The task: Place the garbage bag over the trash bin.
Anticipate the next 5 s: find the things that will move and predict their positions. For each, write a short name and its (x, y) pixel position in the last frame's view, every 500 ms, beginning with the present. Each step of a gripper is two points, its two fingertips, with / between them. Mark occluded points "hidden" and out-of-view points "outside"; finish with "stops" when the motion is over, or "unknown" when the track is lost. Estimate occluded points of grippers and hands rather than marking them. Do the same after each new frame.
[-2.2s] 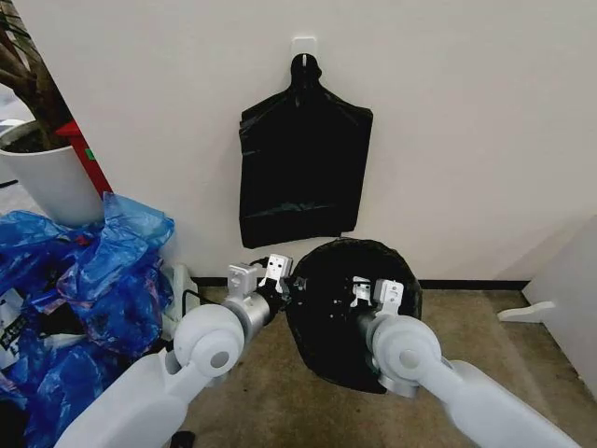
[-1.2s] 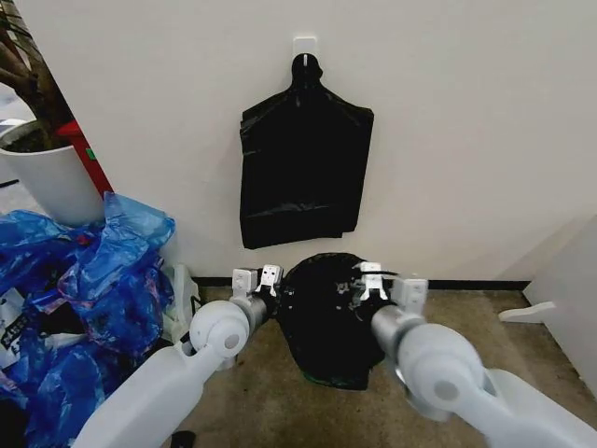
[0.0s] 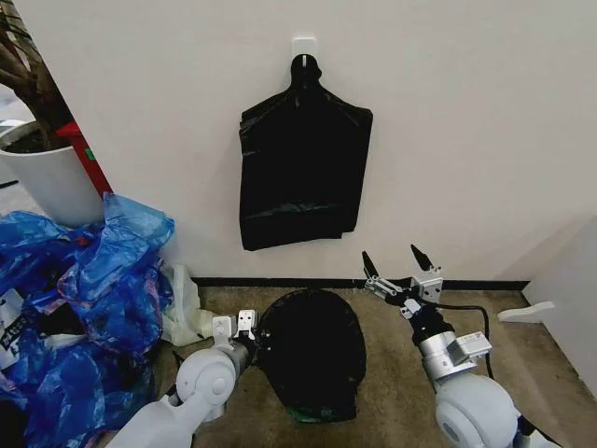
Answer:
robot's left gripper: (268, 328)/(269, 328) (261, 321)/(279, 320) (245, 336)/(279, 337) (237, 332)/(274, 331) (227, 312)/(260, 309) (227, 331)/(258, 323) (229, 337)/(259, 330) (217, 329)/(249, 325) (214, 286)/(246, 285) (207, 278)/(238, 275) (207, 259)/(235, 254)
robot's right gripper: (408, 245)/(368, 253) (407, 249)/(366, 255) (408, 246)/(368, 250) (421, 241)/(380, 243) (415, 248)/(374, 249) (410, 253)/(370, 254) (409, 253)/(370, 255) (406, 262)/(367, 264) (393, 316)/(359, 324) (398, 344)/(367, 352) (377, 363)/(351, 379)

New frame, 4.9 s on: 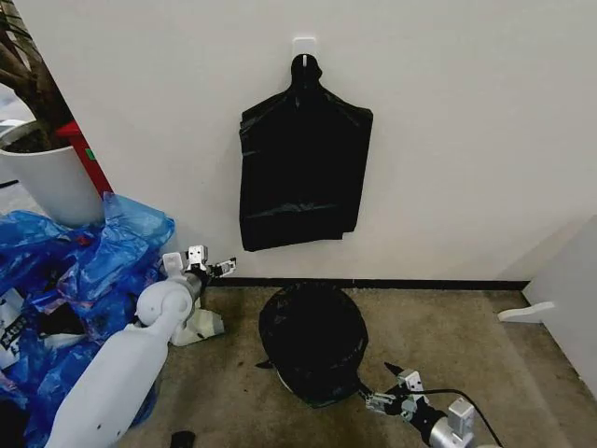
robot's left gripper: (203, 263)/(232, 258) (240, 271)/(265, 270) (247, 286)/(273, 288) (250, 303)/(275, 309) (248, 304)/(273, 310) (247, 304)/(272, 310) (247, 310)/(273, 315) (246, 291)/(272, 293) (223, 299)/(250, 307) (171, 293)/(211, 296) (168, 327)/(215, 330)
robot's right gripper: (381, 363)/(355, 377) (368, 364)/(343, 376) (359, 359)/(334, 371) (361, 369)/(337, 383) (364, 373)/(339, 387) (356, 380)/(331, 392) (363, 378)/(337, 389) (366, 375)/(340, 388) (384, 388)/(355, 406) (443, 337)/(403, 342) (456, 334)/(411, 331)

